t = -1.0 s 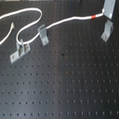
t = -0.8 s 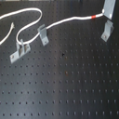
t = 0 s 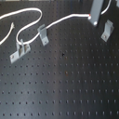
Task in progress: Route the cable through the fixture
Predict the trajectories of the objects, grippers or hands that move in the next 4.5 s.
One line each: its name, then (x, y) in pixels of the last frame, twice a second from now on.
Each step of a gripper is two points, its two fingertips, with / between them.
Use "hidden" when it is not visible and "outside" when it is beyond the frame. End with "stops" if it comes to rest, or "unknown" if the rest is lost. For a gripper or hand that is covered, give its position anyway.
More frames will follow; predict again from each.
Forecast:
white cable with red band: (49, 26) (50, 24) (50, 24) (50, 23) (50, 23) (50, 23) (50, 22) stops
robot gripper: (117, 7)/(117, 6) (112, 14)/(114, 13) (113, 17)/(116, 15) (112, 16)/(114, 15) (110, 15)/(112, 14) (105, 16)/(107, 14) (102, 17)/(104, 15) (102, 19)/(104, 17) (102, 20)/(104, 18) (99, 23)/(102, 22)

